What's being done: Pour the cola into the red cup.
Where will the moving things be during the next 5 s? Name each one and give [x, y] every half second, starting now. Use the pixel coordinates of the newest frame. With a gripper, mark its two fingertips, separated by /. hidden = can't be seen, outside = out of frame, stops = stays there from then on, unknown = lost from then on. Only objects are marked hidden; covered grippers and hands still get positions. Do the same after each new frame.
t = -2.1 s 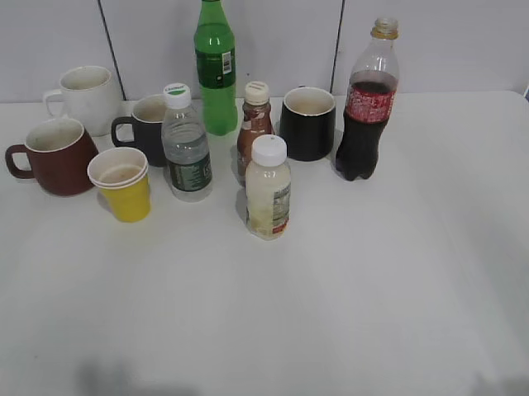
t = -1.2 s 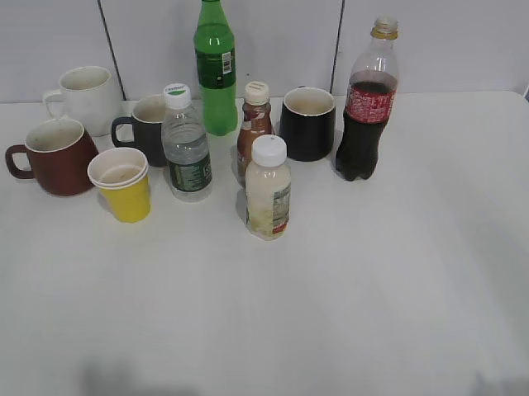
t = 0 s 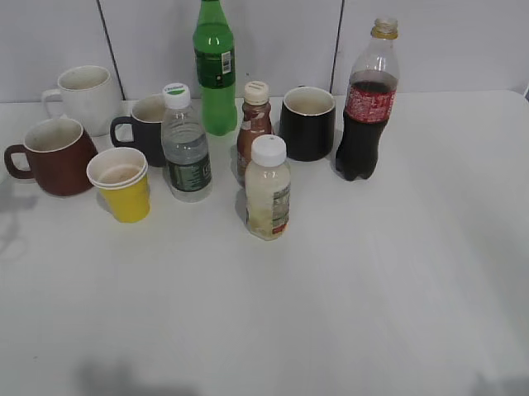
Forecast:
dark red mug: [57, 158] [57, 158] [60, 156] [53, 148] [29, 117] [35, 92] [51, 83] [98, 103] [156, 122] [199, 125] [211, 116]
cola bottle with red label: [368, 104] [368, 104] [368, 104] [368, 104] [368, 104] [368, 104] [368, 103] [369, 93] [360, 71] [332, 48] [319, 33]
left gripper: outside [2, 195]/[4, 162] [36, 187]/[30, 159] [33, 170]/[22, 146] [7, 142]/[0, 120] [6, 120]/[0, 96] [19, 109]/[10, 79] [65, 123]/[52, 81] [121, 141]/[110, 95] [162, 142]/[153, 95] [175, 133]/[164, 88]
right gripper: outside outside outside outside outside outside [372, 134]/[361, 115] [349, 111]/[342, 95] [349, 93]/[340, 72] [334, 65]/[328, 37] [326, 48]/[321, 19]

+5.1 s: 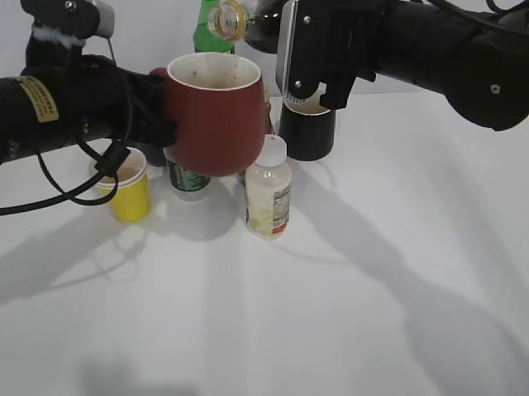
dark red mug: [210, 114] [209, 113] [209, 113] [209, 112] [158, 82] [64, 80] [33, 120] [48, 146] [55, 159] stops
cola bottle with red label: [318, 31] [318, 24] [318, 15] [319, 15] [341, 33] [380, 45] [399, 60] [399, 58] [398, 58] [398, 57] [391, 73]
left gripper: [174, 131]/[163, 87] [174, 130]/[163, 86] [174, 130]/[163, 86] [174, 130]/[163, 85] [126, 102]/[110, 60] [38, 104]/[27, 71] [11, 144]/[6, 118] [30, 165]/[17, 138] [38, 182]/[23, 155] [34, 196]/[23, 170] [23, 207]/[15, 179]
right gripper: [326, 47]/[321, 17] [325, 40]/[320, 11] [322, 31]/[317, 2] [323, 32]/[318, 3] [335, 47]/[327, 23] [359, 56]/[349, 38] [377, 70]/[369, 52] [376, 69]/[369, 50] [375, 68]/[369, 49] [375, 68]/[369, 49] [368, 87]/[363, 68]

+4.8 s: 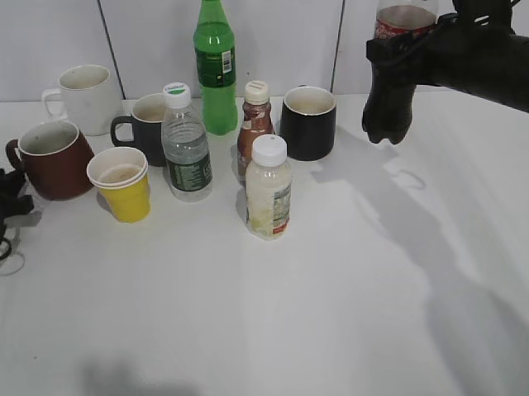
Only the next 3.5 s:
cola bottle with red label: [398, 57] [383, 89] [379, 112] [380, 117] stops
left gripper: [32, 204]/[23, 177] [13, 211]/[6, 181] [5, 203]/[0, 178] outside outside outside outside outside
right gripper: [374, 68]/[369, 49] [362, 107]/[356, 90] [360, 130]/[353, 113] [386, 78]/[372, 55] [437, 23]/[423, 12] outside outside outside

